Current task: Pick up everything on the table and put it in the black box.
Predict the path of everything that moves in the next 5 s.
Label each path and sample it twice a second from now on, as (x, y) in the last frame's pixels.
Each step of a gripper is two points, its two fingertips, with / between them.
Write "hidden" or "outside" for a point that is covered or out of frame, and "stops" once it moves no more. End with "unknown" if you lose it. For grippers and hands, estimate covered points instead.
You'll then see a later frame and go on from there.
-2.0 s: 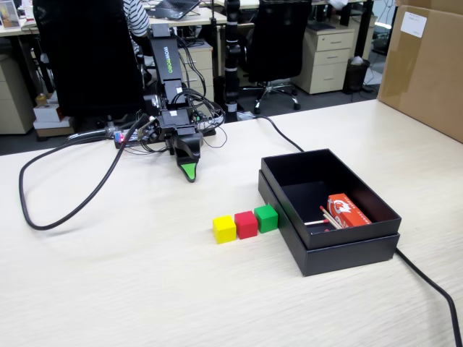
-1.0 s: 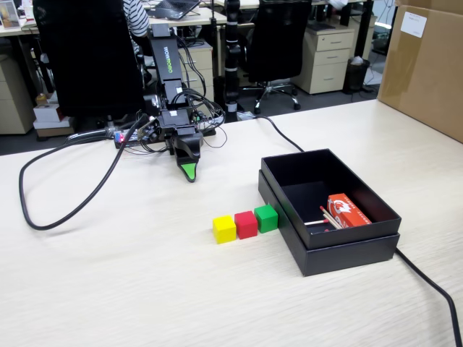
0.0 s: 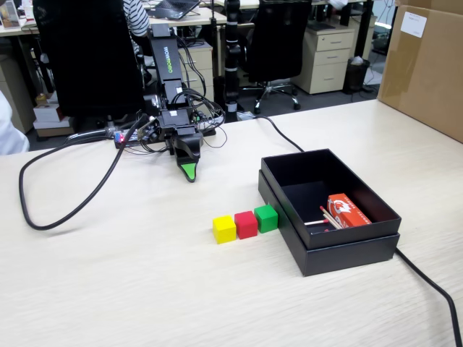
yellow cube: (224, 229) (224, 229) (224, 229) (224, 229) (224, 229) (221, 228) (227, 192) (298, 140) (303, 182) (303, 187) (304, 192)
black robot gripper: (192, 181)/(195, 160) (198, 187)/(201, 177) (203, 193)/(208, 194) (209, 200)/(214, 211) (218, 221)/(224, 240) (217, 228)/(221, 245) (222, 197)/(227, 206) (293, 149)/(309, 149) (295, 184)/(309, 192) (274, 183)/(289, 192) (254, 183)/(269, 192)

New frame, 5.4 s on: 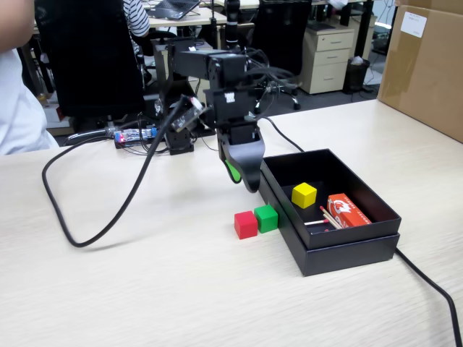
red cube: (246, 225) (246, 225) (244, 223) (264, 175) (301, 159) (307, 181) stops
green cube: (265, 218) (265, 218) (265, 218) (265, 218) (265, 218) (265, 218) (265, 218) (265, 218) (265, 218) (265, 212) (265, 195)
black robot gripper: (237, 182)/(253, 192) (240, 207)/(253, 222) (239, 223)/(248, 239) (259, 180)/(271, 187) (295, 163)/(312, 168) (300, 180)/(318, 188) (288, 152)/(316, 146) (264, 187)/(289, 195) (251, 212)/(271, 229) (253, 212)/(268, 229) (255, 200)/(263, 209)

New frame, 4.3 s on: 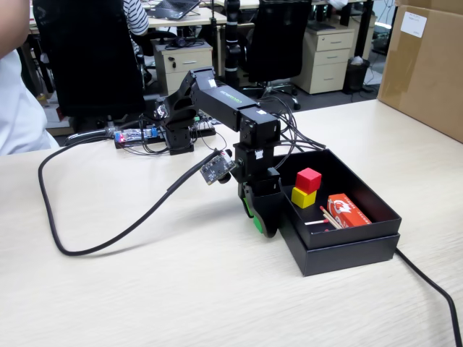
green cube: (265, 218) (265, 202) (278, 185) (300, 168) (297, 192) (289, 206) stops
black robot gripper: (252, 218)/(270, 236) (254, 205)/(265, 217) (268, 191)/(278, 199) (291, 177)/(302, 182) (293, 195)/(302, 205) (287, 189)/(310, 201) (240, 135)/(255, 124) (220, 153)/(232, 139) (201, 170)/(208, 154) (189, 181)/(194, 162) (190, 181)/(193, 161)

